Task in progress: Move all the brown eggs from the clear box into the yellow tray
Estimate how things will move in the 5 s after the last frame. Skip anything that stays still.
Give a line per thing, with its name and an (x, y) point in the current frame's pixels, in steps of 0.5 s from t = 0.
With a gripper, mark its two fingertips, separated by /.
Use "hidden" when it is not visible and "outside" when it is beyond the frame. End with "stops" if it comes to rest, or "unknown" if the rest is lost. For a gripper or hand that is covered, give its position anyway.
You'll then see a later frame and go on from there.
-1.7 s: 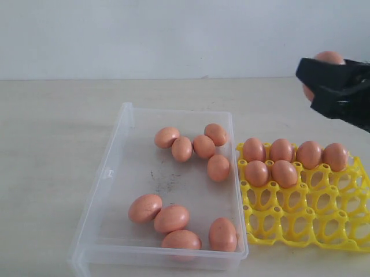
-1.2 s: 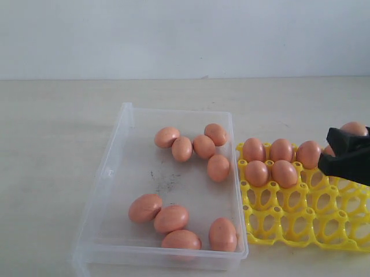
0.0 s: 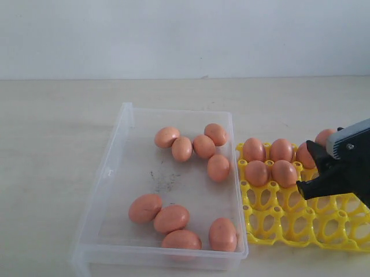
brown egg: (327, 143) (326, 151) (324, 160) (323, 158) (320, 160) (315, 166) (310, 162) (308, 166) stops
yellow egg tray: (306, 199) (306, 199) (306, 199) (306, 199) (307, 199) (306, 198) (304, 193) (302, 189) stops
robot's right gripper: (309, 144)/(336, 132) (311, 134)/(337, 133) (305, 157)/(331, 155) (303, 154)/(329, 153) (304, 156)/(330, 153) (298, 164)/(322, 162) (289, 156)/(313, 153) (286, 156)/(318, 153) (292, 95)/(323, 91) (196, 124)/(196, 124) (173, 131)/(173, 131)

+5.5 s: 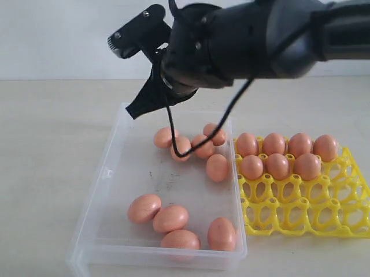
brown egg: (181, 149) (181, 149) (181, 149) (183, 150) (159, 133) (124, 106) (223, 118) (354, 151) hidden (340, 160) (337, 154)
brown egg: (166, 137) (166, 137) (166, 137) (166, 138) (154, 139) (142, 140) (162, 142) (159, 132) (159, 132) (158, 132) (161, 130)
brown egg: (203, 147) (203, 147) (203, 147) (207, 148) (214, 149) (213, 148) hidden (213, 148) stops
robot's right gripper: (168, 90)/(169, 88) (175, 144)/(200, 142) (168, 142)/(192, 140) (170, 144)/(194, 142) (176, 152)/(195, 148) (98, 114)/(118, 101) (191, 109)/(217, 97) (352, 151)/outside (330, 149)/(356, 155) (321, 156)/(346, 159) (316, 152)/(341, 154)

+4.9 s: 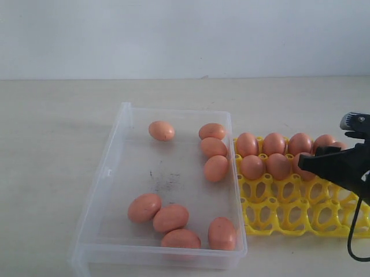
brown egg: (337, 155) (337, 153) hidden (337, 166) hidden hidden (337, 166) hidden hidden hidden hidden
brown egg: (161, 130) (161, 133) (169, 141) (187, 155) (195, 160) (195, 159) (195, 159) hidden hidden hidden hidden
robot's right gripper: (317, 152)/(342, 154) (319, 151)/(344, 153) (318, 153)/(348, 156) (327, 141)/(359, 145) (303, 100)/(309, 99) (184, 183)/(184, 183) (153, 238)/(153, 237) (147, 175)/(147, 175) (124, 180)/(124, 179) (86, 189)/(86, 189) (84, 190)/(84, 190)

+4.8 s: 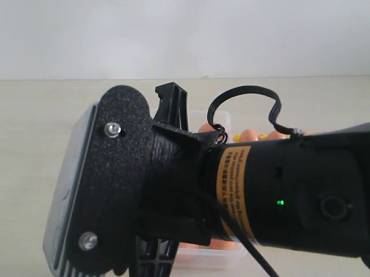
brown egg: hidden hidden hidden hidden hidden (176, 143) (180, 140) hidden hidden (169, 130) (149, 114)
brown egg: hidden hidden hidden hidden hidden (161, 163) (160, 162) (159, 161) (166, 158) (174, 155) (175, 159)
brown egg: (212, 132) (212, 132) (212, 132) (212, 132) (209, 125) (206, 117) (205, 118) (203, 119) (202, 119) (200, 119) (194, 118)
brown egg: hidden hidden hidden hidden hidden (124, 181) (127, 185) (137, 187) (154, 191) (163, 194) (160, 195)
brown egg: (180, 244) (180, 244) (180, 244) (180, 244) (167, 215) (154, 186) (163, 181) (173, 184) (184, 188) (190, 188) (186, 188)
brown egg: (222, 235) (222, 235) (222, 235) (222, 235) (218, 217) (214, 199) (208, 192) (206, 188) (210, 193) (213, 199) (210, 198)
clear plastic box: (164, 189) (164, 189) (164, 189) (164, 189) (162, 179) (160, 168) (160, 168) (160, 168) (160, 168) (159, 169) (155, 171)
robot's right gripper: (85, 190)/(85, 189) (83, 190)/(83, 190) (83, 190)/(83, 190) (91, 188)/(91, 188) (194, 252)/(194, 252) (162, 141)/(187, 130) (161, 146)/(182, 135) (174, 149)/(184, 130) (160, 144)/(179, 136) (161, 142)/(178, 137) (128, 124)/(142, 112)

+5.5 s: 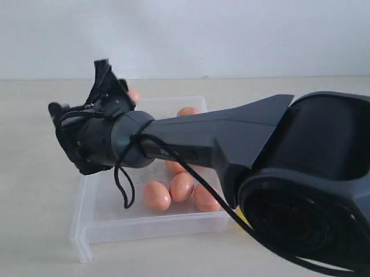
brown egg: (130, 98) hidden hidden hidden hidden (269, 162) (248, 169) (249, 173) (250, 177) stops
robot's right gripper: (126, 103)/(121, 81) (170, 67)/(187, 48) (267, 138)/(293, 131) (185, 192)/(196, 169) (245, 160)/(266, 155) (245, 149)/(265, 138) (232, 173)/(249, 163) (232, 172)/(252, 162) (241, 126)/(263, 118) (223, 128)/(224, 128) (168, 137)/(174, 131)

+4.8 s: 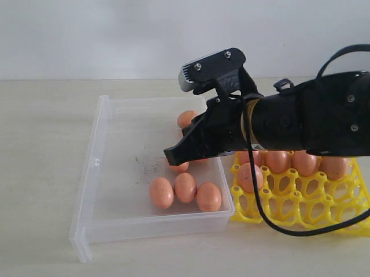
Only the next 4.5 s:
brown egg: (177, 160) (177, 160) (177, 160) (177, 160) (178, 160) hidden hidden (302, 114) (277, 163) (252, 211)
robot's right gripper: (185, 133)/(186, 132) (184, 113)/(184, 113) (221, 129)/(221, 129) (166, 156)/(186, 145) (165, 169)/(184, 158) (154, 150)/(171, 142) (163, 151)/(175, 130) (276, 110)/(289, 86) (292, 168)/(319, 158) (224, 248)/(236, 220)

